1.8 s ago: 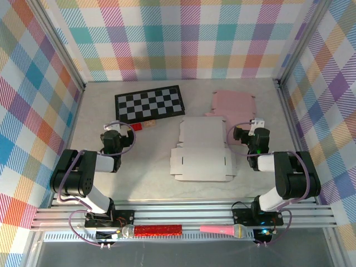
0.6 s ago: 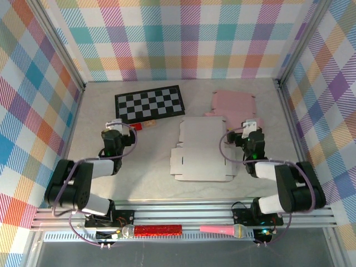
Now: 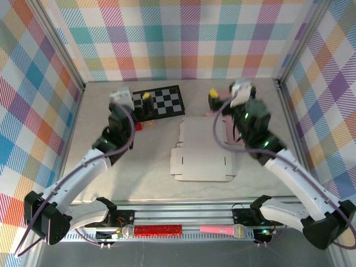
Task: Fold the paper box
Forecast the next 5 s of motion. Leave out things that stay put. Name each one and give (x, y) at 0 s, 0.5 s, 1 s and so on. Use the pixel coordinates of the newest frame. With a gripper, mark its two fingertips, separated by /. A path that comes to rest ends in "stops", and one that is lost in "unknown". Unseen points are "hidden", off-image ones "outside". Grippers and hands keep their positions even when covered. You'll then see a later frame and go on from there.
white cardboard box blank: (203, 150) (203, 150) (203, 150) (203, 150) (203, 150) (203, 149) (202, 147) (201, 146) (200, 144) (196, 146) (186, 149)
robot's left gripper: (121, 99)/(144, 95) (159, 153)/(169, 145) (170, 160)/(176, 155) (172, 158)/(176, 153) (172, 159)/(175, 155) (172, 159)/(175, 156) (169, 159)/(173, 156) (169, 159)/(172, 156) (168, 159)/(172, 156) (163, 158)/(169, 154) (152, 153)/(164, 147)
robot's right gripper: (215, 90)/(240, 85) (215, 130)/(227, 136) (231, 139)/(242, 149) (228, 142)/(238, 150) (226, 144)/(236, 152) (226, 142)/(234, 150) (226, 139)/(233, 146) (225, 138)/(232, 144) (225, 135)/(231, 140) (221, 141)/(227, 146) (218, 139)/(219, 141)

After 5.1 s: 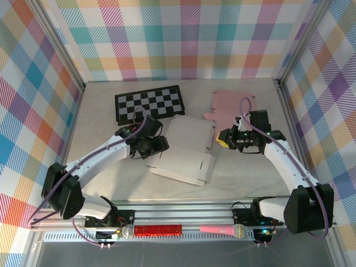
white cardboard box blank: (184, 150) (184, 150) (183, 149) (182, 148) (184, 145) (189, 137) (191, 132) (186, 133) (180, 135) (176, 125) (176, 122)
robot's left gripper: (152, 153)/(165, 148) (148, 160)/(161, 157) (147, 160)/(157, 154) (149, 162)/(159, 156) (149, 153)/(160, 148) (147, 171)/(157, 154) (169, 166)/(171, 147) (160, 148)/(159, 143) (153, 132)/(153, 132) (157, 124)/(157, 123) (159, 122)/(159, 121)
robot's right gripper: (216, 139)/(218, 141) (212, 140)/(219, 146) (206, 137)/(212, 144) (206, 138)/(208, 141) (206, 124)/(206, 124) (210, 109)/(210, 109) (212, 106)/(212, 106) (215, 111)/(215, 111) (218, 116)/(222, 130) (193, 127)/(197, 143) (188, 124)/(189, 132)

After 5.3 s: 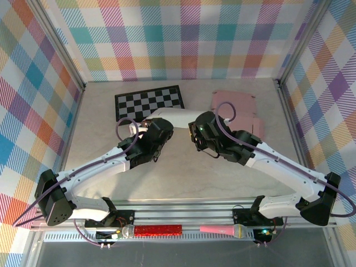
white cardboard box blank: (176, 120) (182, 119) (188, 119) (189, 120) (187, 120) (186, 119) (186, 125) (186, 130) (185, 134) (185, 141) (191, 139)
robot's left gripper: (159, 121)/(159, 120) (164, 133)/(161, 113) (132, 134)/(151, 129) (134, 120)/(156, 126) (148, 115)/(160, 121) (159, 110)/(159, 110) (158, 132)/(159, 132) (158, 135)/(158, 135) (158, 135)/(158, 135) (152, 139)/(155, 139) (146, 142)/(148, 140)
robot's right gripper: (191, 125)/(191, 127) (198, 112)/(198, 112) (205, 102)/(205, 102) (206, 106)/(206, 106) (207, 107)/(207, 107) (216, 89)/(219, 103) (207, 93)/(213, 110) (179, 96)/(186, 109) (174, 103)/(176, 107) (180, 116)/(180, 116) (196, 106)/(196, 106)

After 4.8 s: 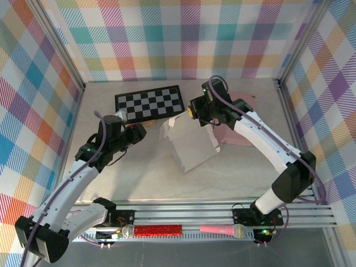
white cardboard box blank: (189, 139) (195, 138) (189, 150) (189, 152) (190, 154) (191, 156) (191, 157) (189, 156) (184, 151) (179, 145) (178, 142)
robot's left gripper: (138, 134)/(144, 130) (150, 139)/(152, 136) (139, 149)/(144, 146) (155, 135)/(169, 140) (156, 132)/(169, 141) (158, 135)/(166, 142) (158, 137)/(160, 139) (146, 132)/(161, 140) (122, 152)/(131, 149) (135, 157)/(141, 156) (144, 153)/(151, 153)
robot's right gripper: (190, 110)/(190, 110) (196, 111)/(196, 111) (179, 126)/(179, 126) (176, 126)/(176, 126) (177, 129)/(177, 129) (178, 130)/(178, 130) (178, 130)/(178, 130) (179, 130)/(179, 130) (172, 123)/(172, 123) (165, 127)/(166, 127) (165, 127)/(165, 127)

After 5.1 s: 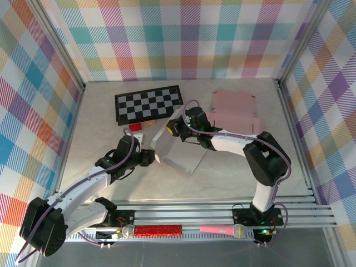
robot's left gripper: (145, 154)/(153, 154) (149, 152)/(156, 153) (148, 151)/(157, 152) (147, 149)/(156, 150) (146, 147)/(155, 148) (147, 148)/(153, 147) (150, 145)/(150, 145) (149, 146)/(153, 145) (148, 145)/(148, 145) (145, 142)/(145, 142) (152, 136)/(152, 136)
robot's right gripper: (165, 126)/(165, 126) (165, 126)/(165, 126) (165, 128)/(165, 128) (162, 127)/(162, 127) (161, 127)/(161, 127) (161, 127)/(161, 127) (162, 126)/(162, 126) (162, 126)/(162, 126) (161, 126)/(161, 126) (167, 122)/(172, 133) (195, 99)/(204, 113)

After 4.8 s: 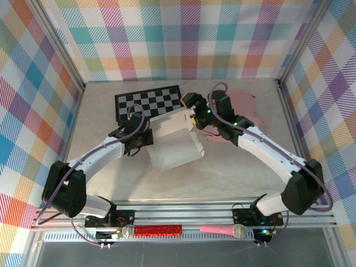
white cardboard box blank: (173, 138) (180, 141) (179, 143) (178, 144) (179, 137) (181, 121) (182, 121) (180, 122) (181, 123) stops
robot's left gripper: (147, 137)/(147, 137) (153, 139)/(153, 139) (151, 143)/(152, 143) (152, 143)/(152, 143) (152, 137)/(152, 137) (158, 127)/(158, 127) (160, 126)/(160, 126) (159, 127)/(159, 127) (159, 129)/(159, 129) (160, 131)/(160, 131) (161, 132)/(161, 132)
robot's right gripper: (182, 101)/(190, 115) (206, 104)/(216, 112) (194, 110)/(203, 115) (184, 116)/(193, 121) (206, 100)/(215, 105) (209, 102)/(211, 105) (207, 102)/(209, 105) (200, 103)/(203, 105) (194, 110)/(199, 110) (199, 110)/(199, 110) (199, 109)/(201, 108)

